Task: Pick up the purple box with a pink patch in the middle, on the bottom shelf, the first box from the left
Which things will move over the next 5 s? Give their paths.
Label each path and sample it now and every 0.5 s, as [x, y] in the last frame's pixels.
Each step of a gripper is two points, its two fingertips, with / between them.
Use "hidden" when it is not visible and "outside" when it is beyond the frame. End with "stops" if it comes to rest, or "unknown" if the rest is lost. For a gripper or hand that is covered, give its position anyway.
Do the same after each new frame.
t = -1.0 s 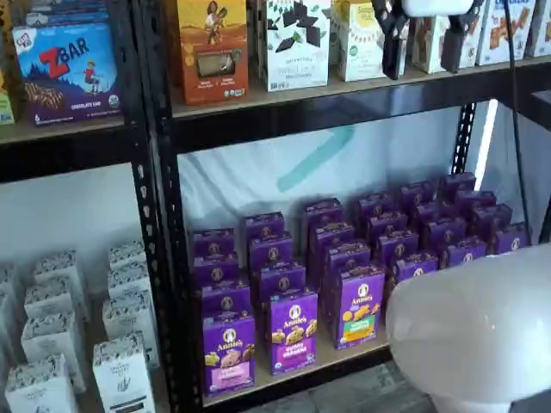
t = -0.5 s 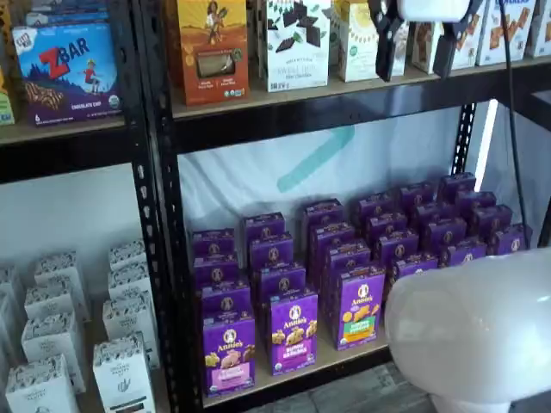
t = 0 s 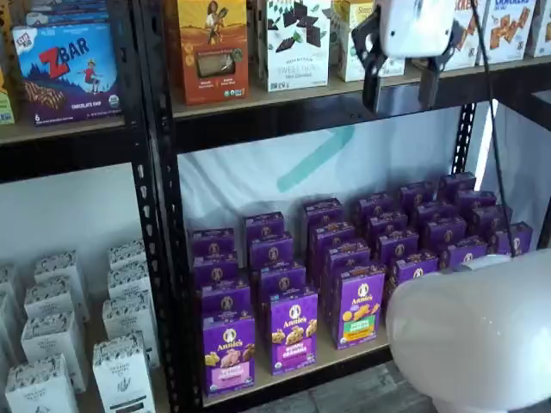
white gripper with black fingers: [371, 112]/[428, 108] [350, 152]/[403, 148] [337, 187]/[388, 183] [327, 218]/[376, 214] [320, 248]/[370, 248] [310, 274]/[361, 276] [300, 302]/[346, 294] [291, 316]/[335, 308] [285, 323]/[330, 316] [279, 330]/[324, 323] [270, 336]/[316, 331]

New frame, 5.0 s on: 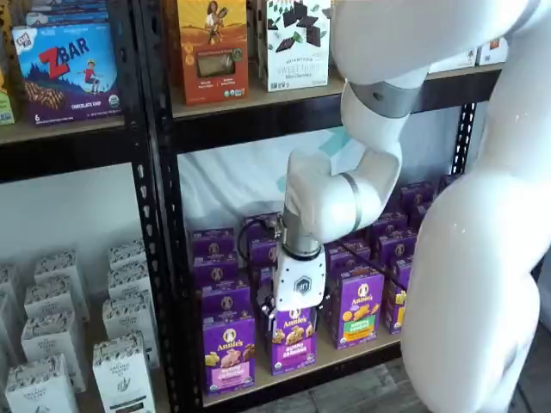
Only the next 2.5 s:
white gripper with black fingers: [270, 336]/[316, 331] [268, 333]/[311, 327] [261, 326]/[301, 320] [249, 320]/[289, 314] [242, 319]/[282, 312] [239, 319]/[279, 313]

